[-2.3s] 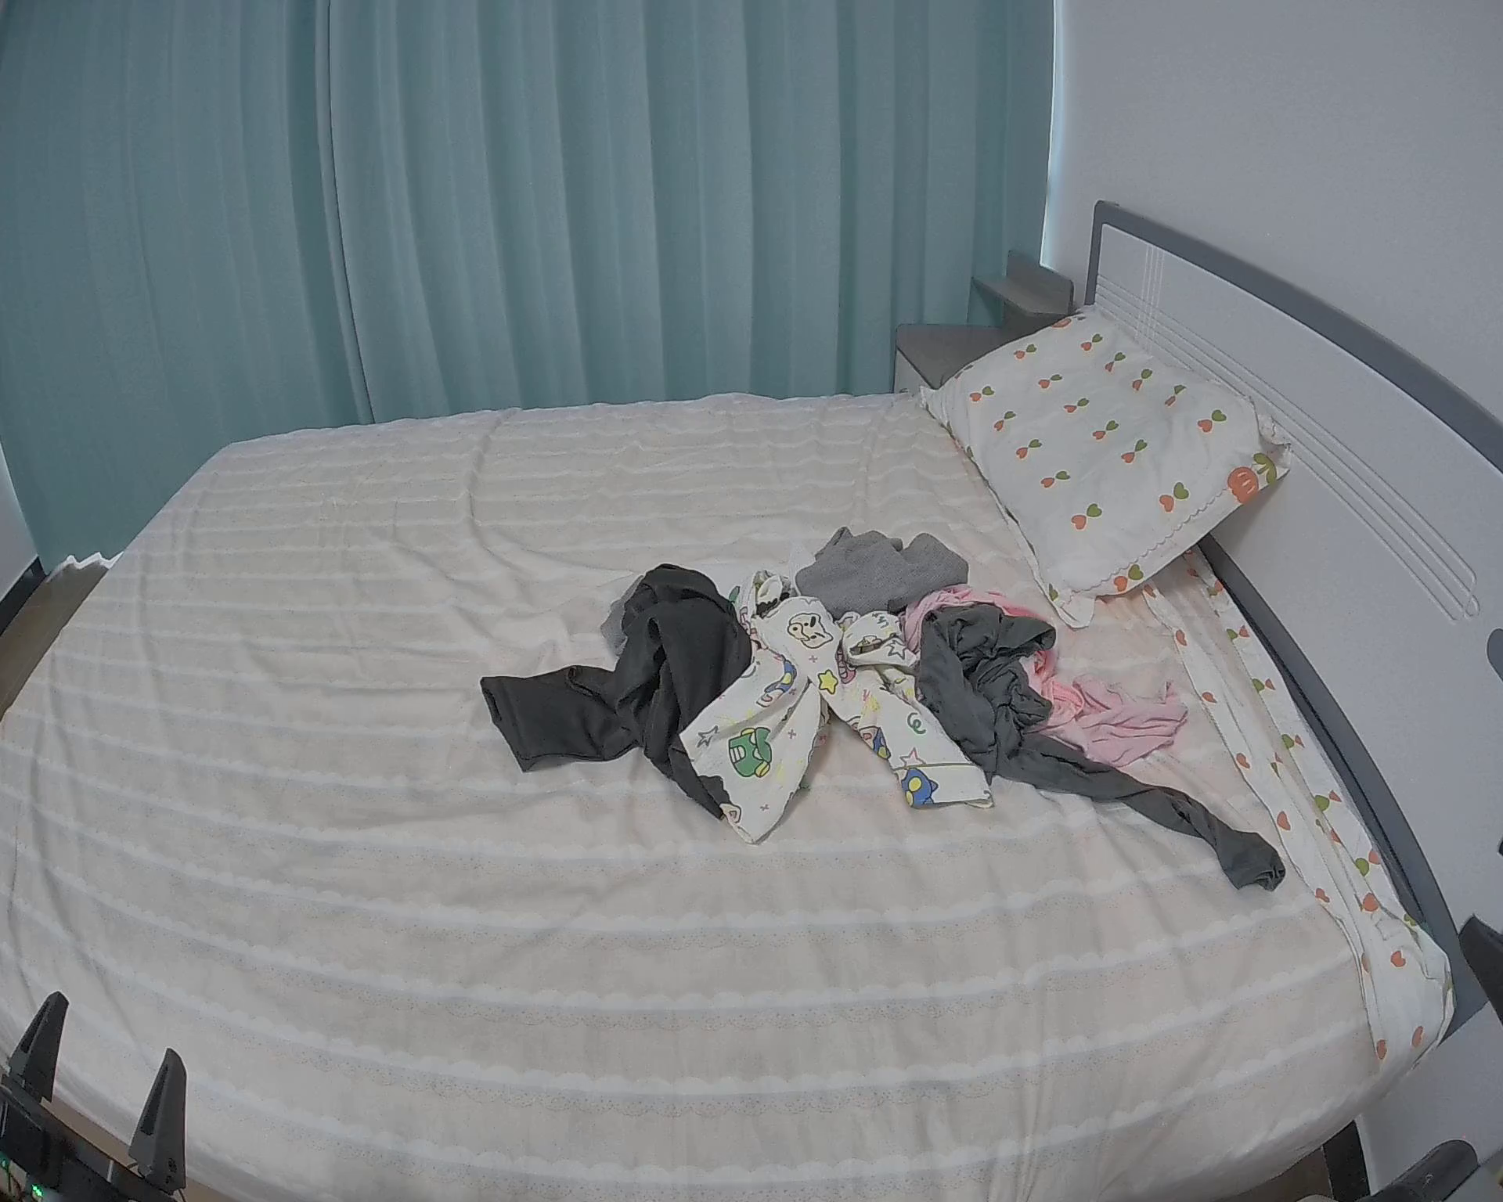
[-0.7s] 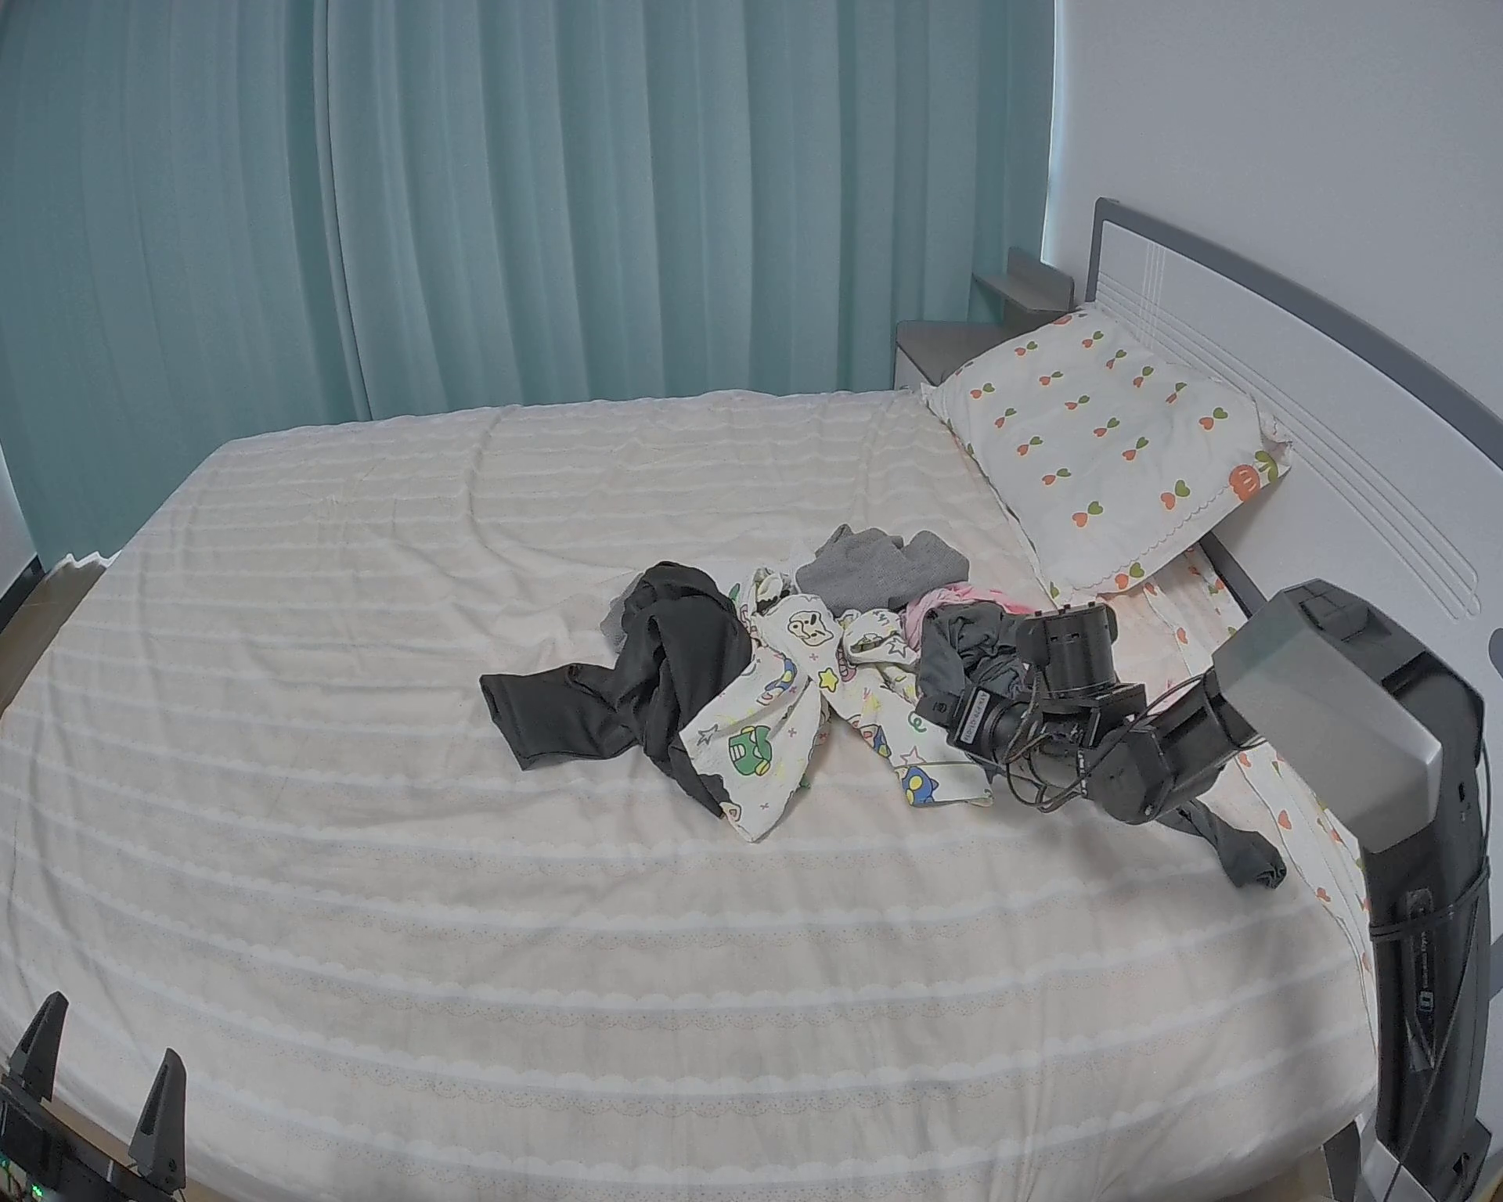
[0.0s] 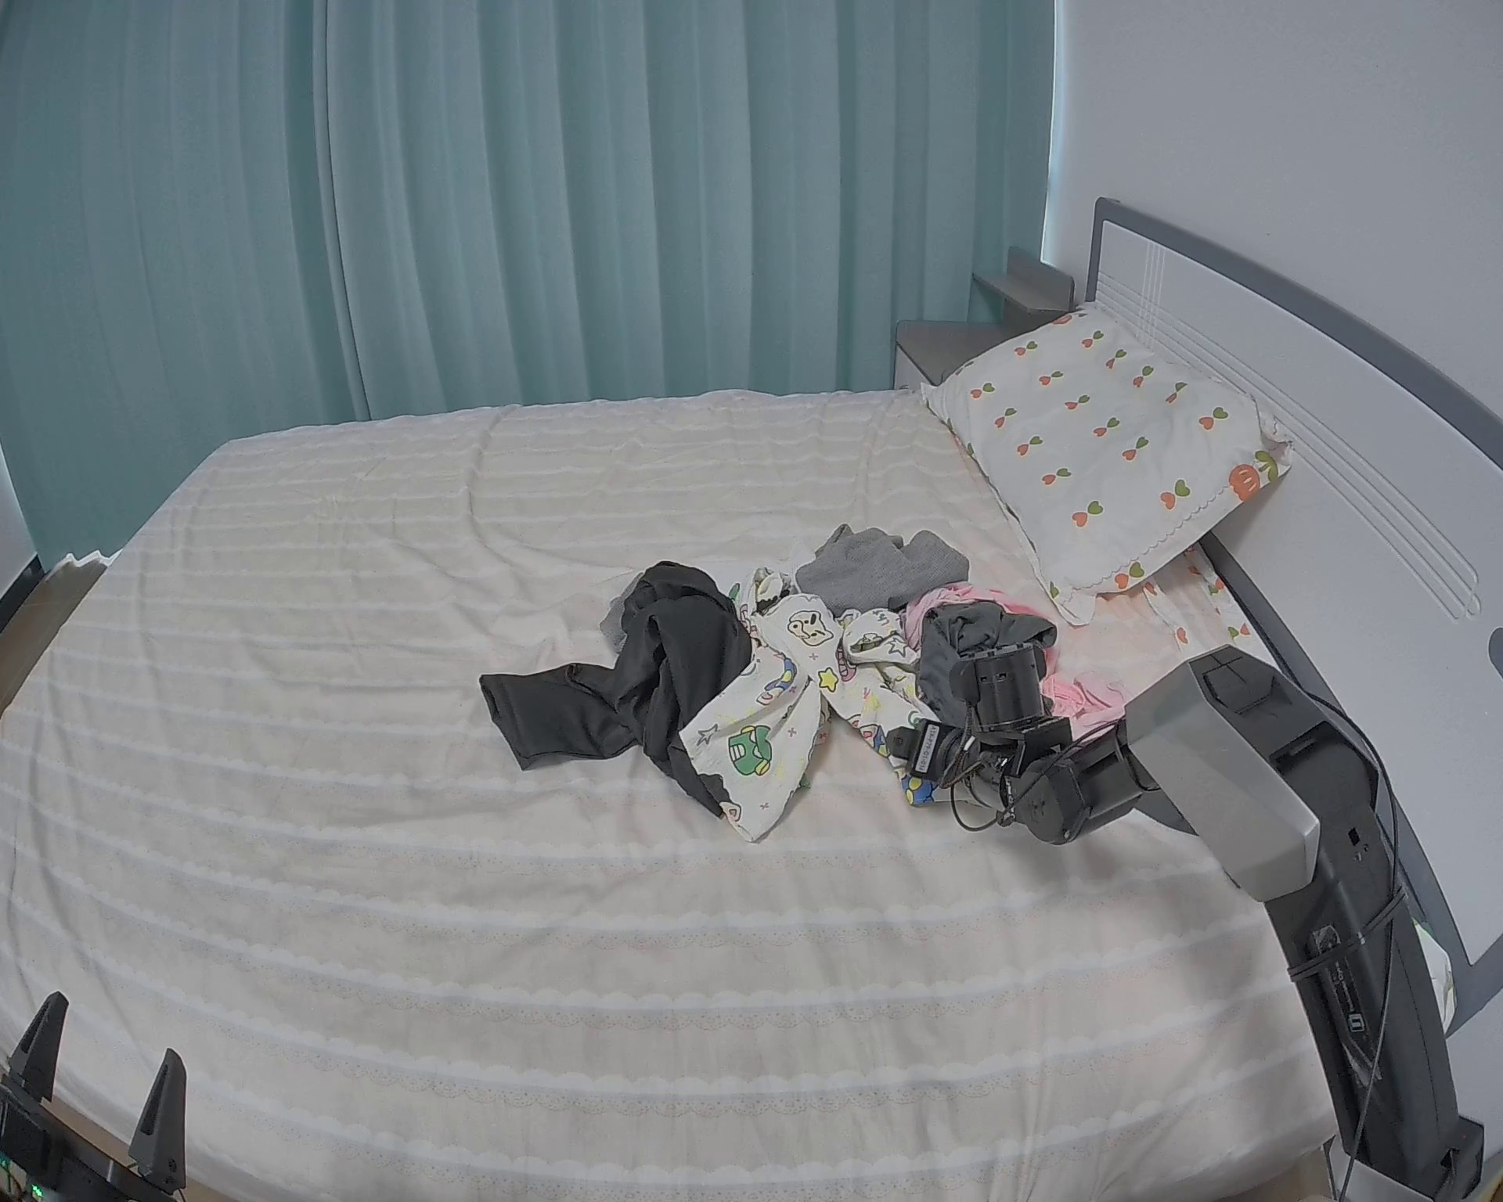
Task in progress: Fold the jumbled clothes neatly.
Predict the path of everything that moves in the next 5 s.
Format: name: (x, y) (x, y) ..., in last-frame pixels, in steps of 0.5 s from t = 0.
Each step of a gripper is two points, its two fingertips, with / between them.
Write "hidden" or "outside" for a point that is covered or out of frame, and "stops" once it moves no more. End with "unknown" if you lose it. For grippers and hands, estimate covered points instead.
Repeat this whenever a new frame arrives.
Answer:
white cartoon-print pajama shirt: (813, 702) (813, 702) (819, 706) (836, 715) (863, 740) (923, 827) (975, 891) (996, 917) (998, 921) (966, 882) (909, 865)
robot's left gripper: (66, 999)/(173, 1054) (66, 999)/(173, 1054) (66, 999)/(173, 1054) (66, 999)/(173, 1054) (66, 999)/(173, 1054) (70, 1000)/(178, 1058) (27, 931)/(128, 1024) (224, 870)/(319, 1022) (520, 884)/(607, 993) (664, 928)/(751, 994) (686, 956)/(771, 1001)
robot's right gripper: (894, 735)/(979, 758) (896, 746)/(927, 753) (915, 750)/(921, 752) (949, 800)/(955, 801) (1028, 863)/(1034, 864) (1176, 894)/(1180, 895) (1270, 932)/(1271, 931) (1281, 924)/(1280, 922) (1241, 873)/(1239, 873) (1113, 652)/(1109, 659) (879, 600)/(881, 608)

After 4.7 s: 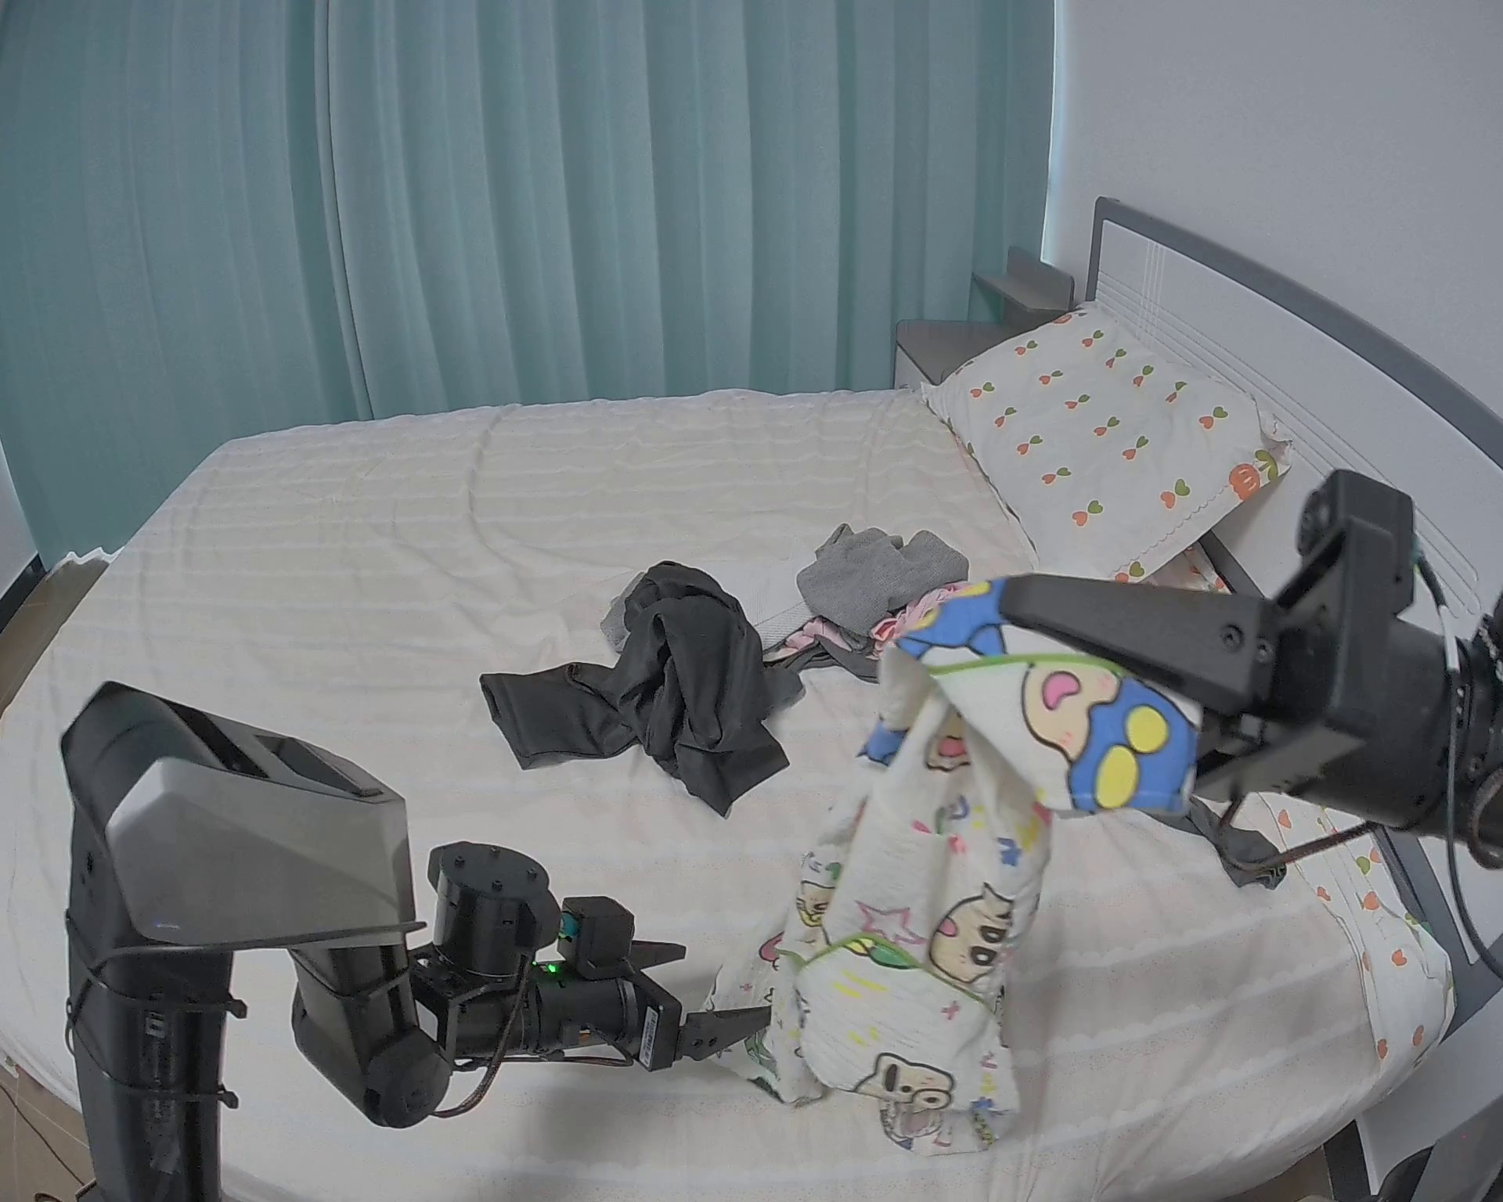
white cartoon-print pajama shirt: (944, 857) (885, 871) (853, 833) (829, 803) (821, 805) (803, 812) (783, 808) (751, 775) (722, 734) (810, 858) (869, 941)
robot's left gripper: (683, 952)/(768, 1008) (679, 983)/(762, 1029) (679, 1022)/(756, 1074) (693, 980)/(779, 1032) (729, 967)/(812, 1003) (718, 938)/(722, 939) (624, 851)/(629, 851) (554, 719)/(558, 717) (495, 575)/(500, 572) (632, 819)/(643, 818) (633, 914)/(735, 910)
robot's right gripper: (973, 582)/(973, 591) (878, 599)/(880, 607) (825, 510)/(828, 519) (793, 467)/(796, 476) (777, 479)/(780, 488) (793, 527)/(796, 535) (929, 575)/(932, 582) (951, 630)/(953, 636) (985, 694)/(988, 699) (1022, 672)/(1025, 677) (1011, 716)/(1013, 719)

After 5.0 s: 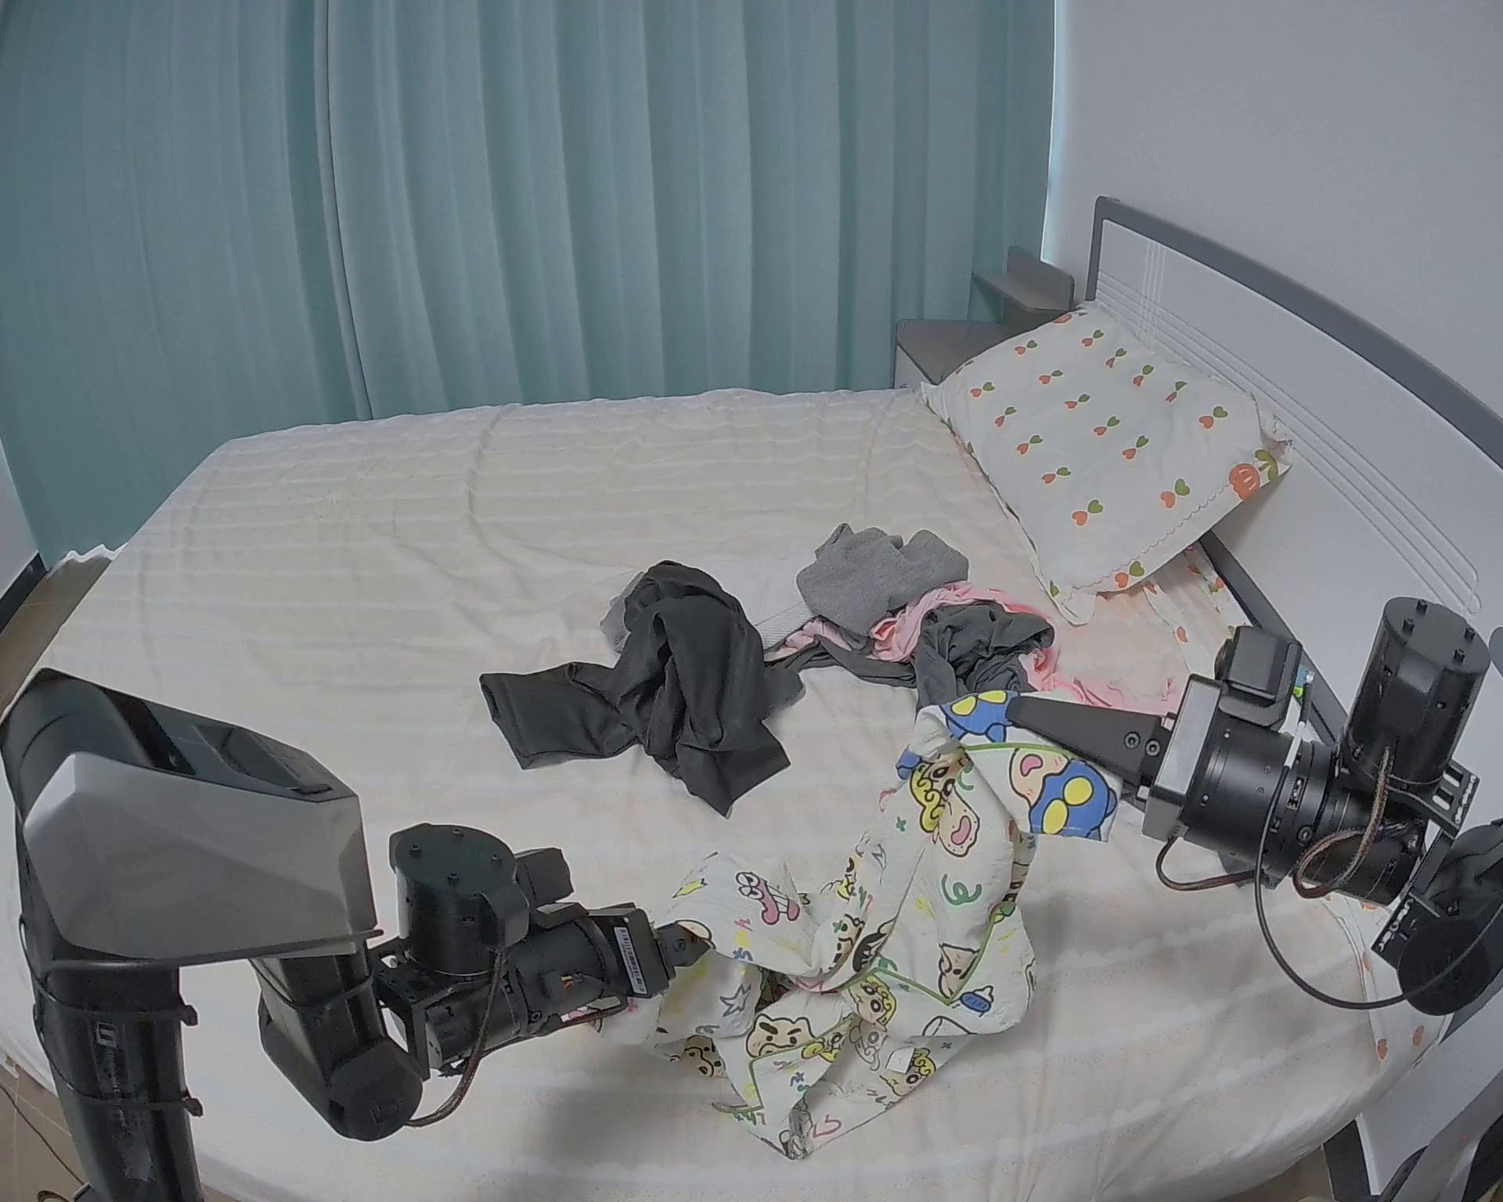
white cartoon-print pajama shirt: (869, 941) (864, 963) (841, 934) (832, 805) (831, 740) (841, 769) (851, 799) (857, 786) (862, 791) (857, 794) (850, 812)
robot's left gripper: (633, 914)/(735, 910) (687, 942)/(713, 944) (613, 878)/(618, 879) (533, 618)/(538, 616) (471, 509)/(476, 506) (506, 618)/(510, 615) (528, 682)/(533, 680) (532, 700)/(537, 698) (523, 694)/(528, 692) (498, 681)/(503, 679) (491, 681)/(497, 680)
robot's right gripper: (1011, 716)/(1013, 719) (1001, 741)/(1003, 745) (1025, 702)/(1027, 706) (1089, 570)/(1090, 575) (1208, 391)/(1207, 398) (1214, 457)/(1212, 464) (1193, 560)/(1193, 566) (1207, 549)/(1207, 556) (1195, 566)/(1194, 572) (1184, 579)/(1184, 585) (1165, 606)/(1165, 612)

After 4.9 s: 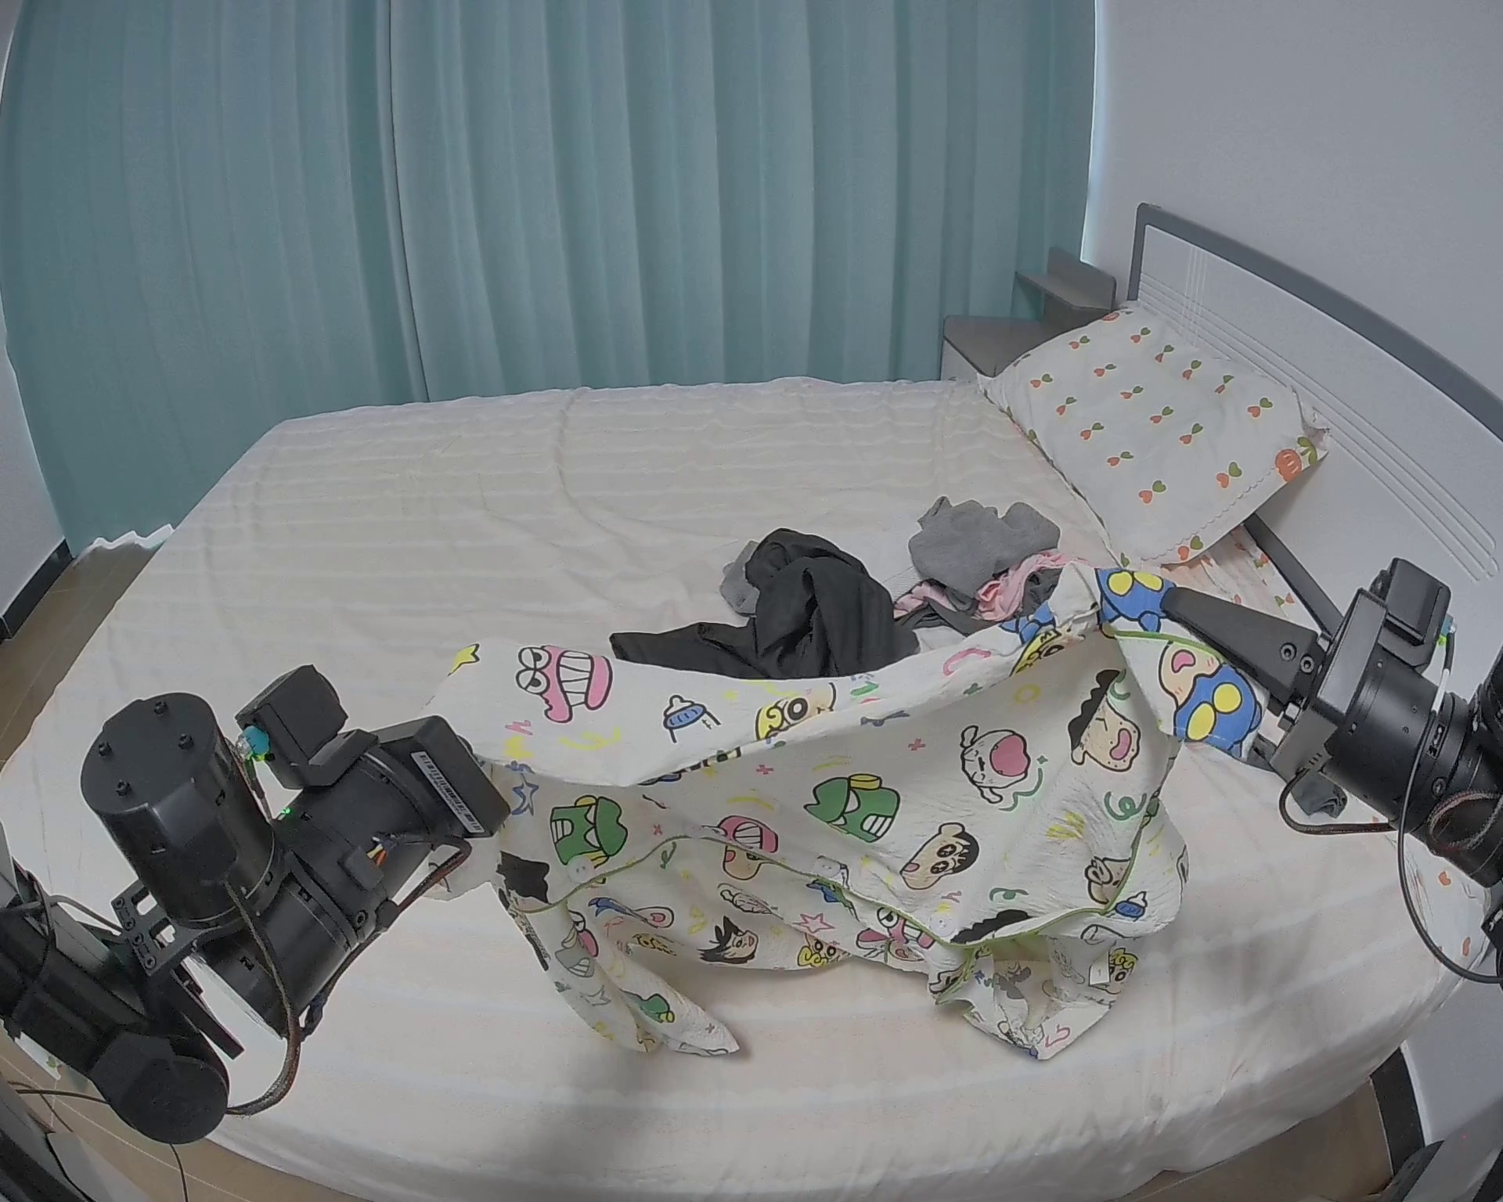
white cartoon-print pajama shirt: (850, 810) (848, 822) (848, 828) (842, 823) (843, 827) (850, 834) (858, 840) (869, 854) (891, 898) (897, 961) (888, 1010)
robot's left gripper: (492, 681)/(497, 679) (476, 684)/(482, 683) (473, 680)/(478, 679) (457, 666)/(462, 665) (460, 672)/(465, 671) (459, 671)/(464, 670) (442, 650)/(447, 648) (435, 658)/(441, 657) (437, 686)/(443, 685) (447, 798)/(453, 799) (396, 765)/(402, 766)
robot's right gripper: (1168, 600)/(1168, 606) (1160, 610)/(1160, 616) (1150, 618)/(1150, 623) (1148, 615)/(1149, 620) (1149, 625)/(1150, 629) (1162, 660)/(1162, 663) (1268, 638)/(1265, 640) (1311, 667)/(1305, 668) (1382, 743)/(1373, 742) (1430, 830)/(1420, 827) (1465, 877)/(1453, 873)

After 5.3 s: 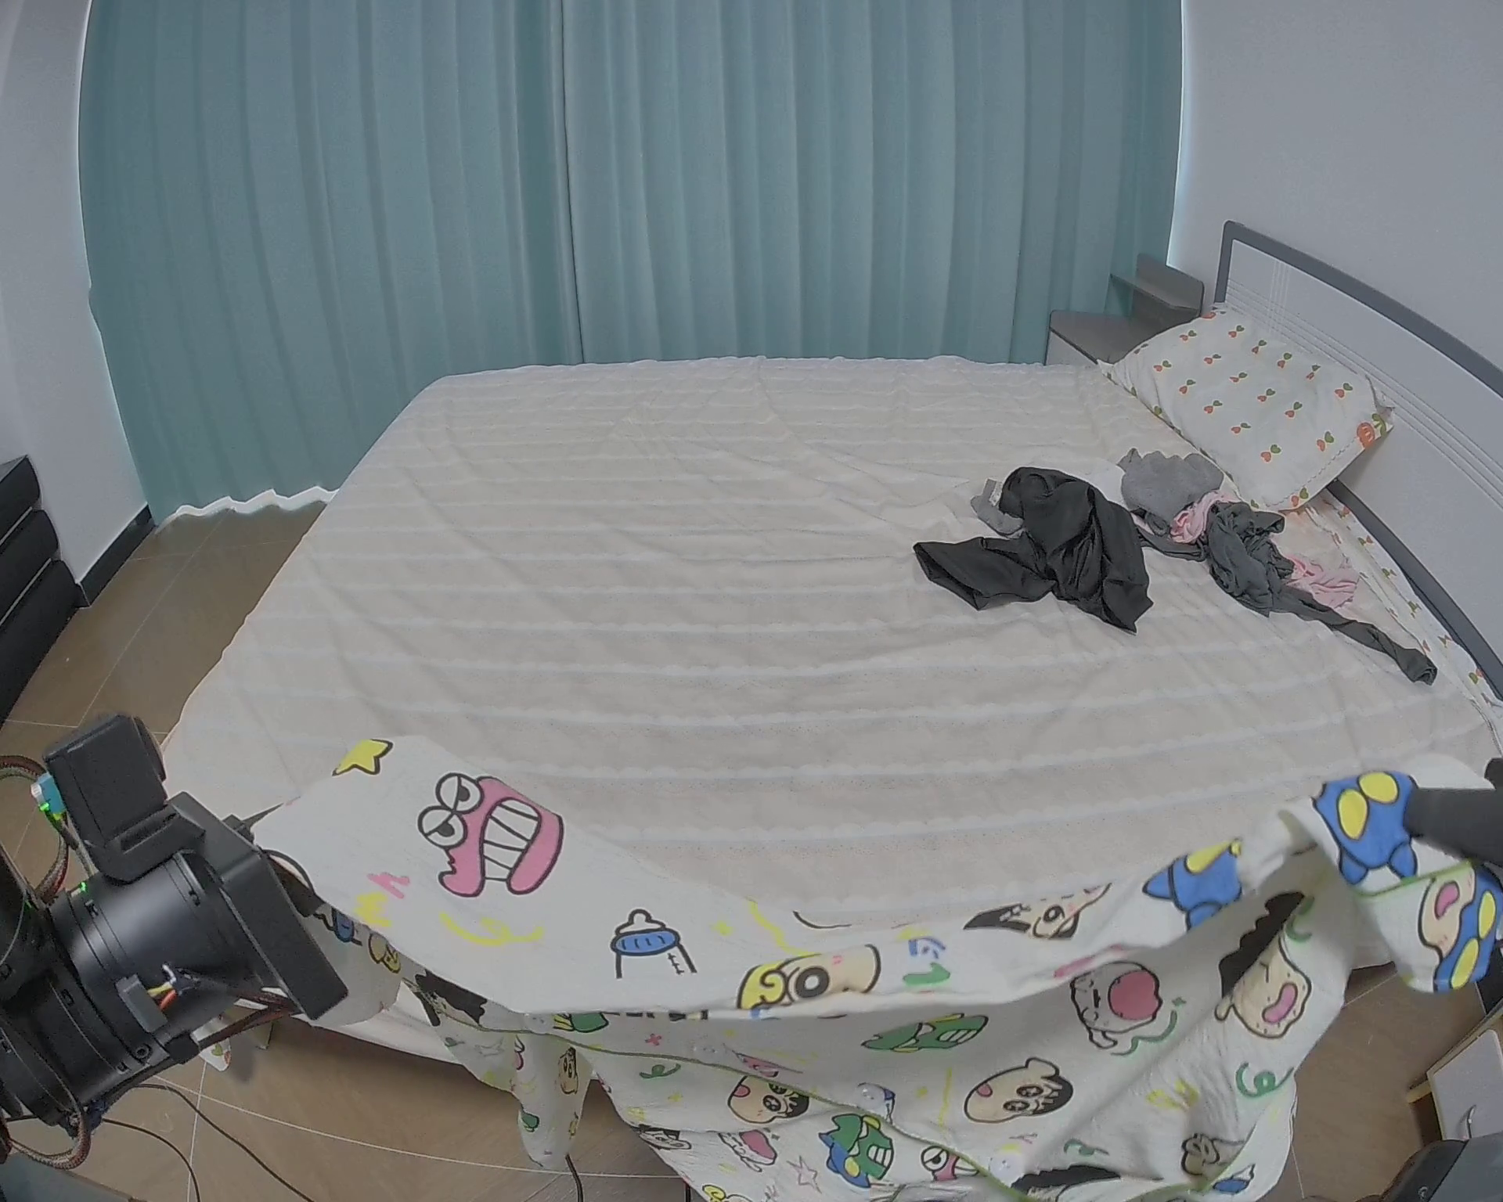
white cartoon-print pajama shirt: (892, 1005) (855, 887) (856, 858) (855, 855) (848, 895) (841, 926) (833, 931) stops
robot's left gripper: (414, 778)/(420, 779) (460, 760)/(467, 760) (517, 664)/(523, 663) (567, 630)/(572, 628) (615, 679)/(620, 678) (576, 725)/(651, 711) (507, 716)/(592, 690) (437, 705)/(516, 674) (426, 727)/(504, 694) (425, 742)/(504, 703) (434, 763)/(508, 708)
robot's right gripper: (1401, 776)/(1392, 776) (1262, 620)/(1261, 624) (1210, 590)/(1209, 594) (1132, 516)/(1134, 520) (1033, 582)/(1036, 585) (967, 598)/(1024, 647) (984, 600)/(1027, 665) (1011, 581)/(1041, 659) (1026, 554)/(1032, 648) (1064, 572)/(1067, 668) (1069, 651)/(1101, 741)

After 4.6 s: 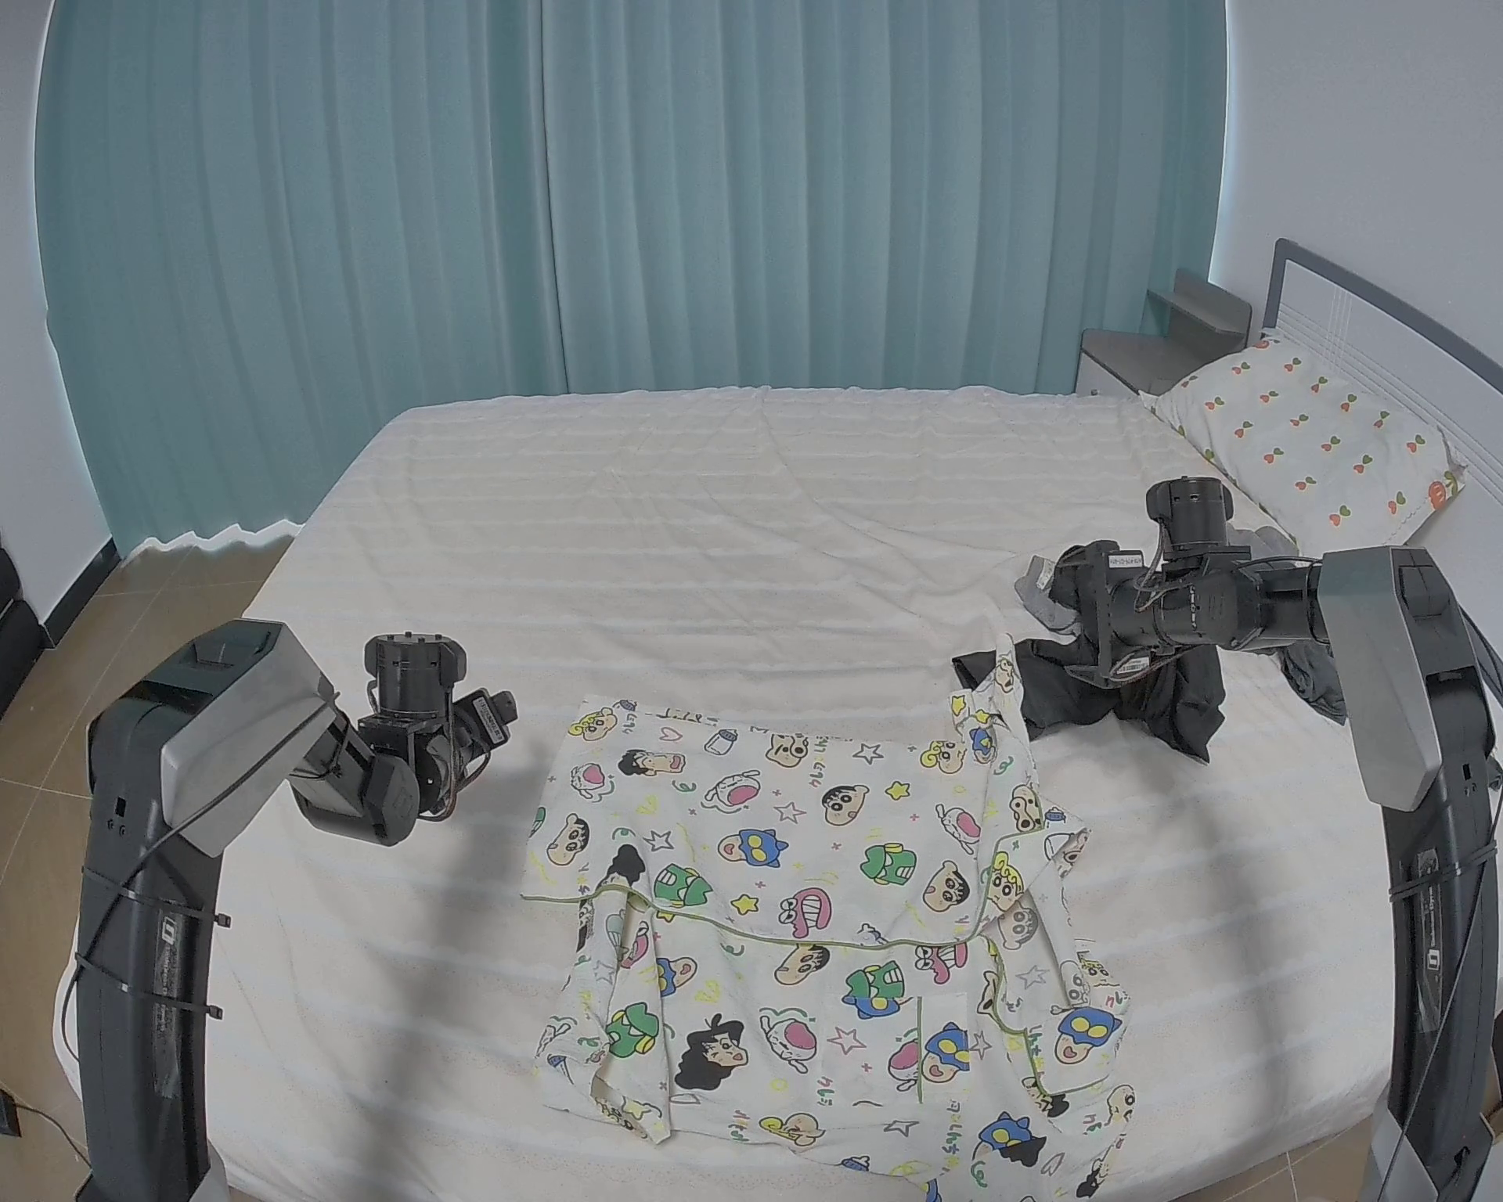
white cartoon-print pajama shirt: (829, 937) (829, 937) (829, 937) (829, 937) (829, 937) (825, 938) (807, 945) (796, 949) stops
robot's left gripper: (427, 744)/(504, 703) (436, 771)/(508, 712) (518, 929)/(599, 871) (555, 1009)/(656, 985) (583, 988)/(647, 976) (558, 975)/(562, 974) (441, 972)/(445, 971) (380, 980)/(383, 980) (371, 984)/(463, 975) (453, 947)/(554, 950) (528, 980)/(634, 983)
robot's right gripper: (1064, 570)/(1073, 667) (1074, 682)/(1112, 767) (1087, 852)/(1146, 891) (1086, 896)/(1144, 923) stops

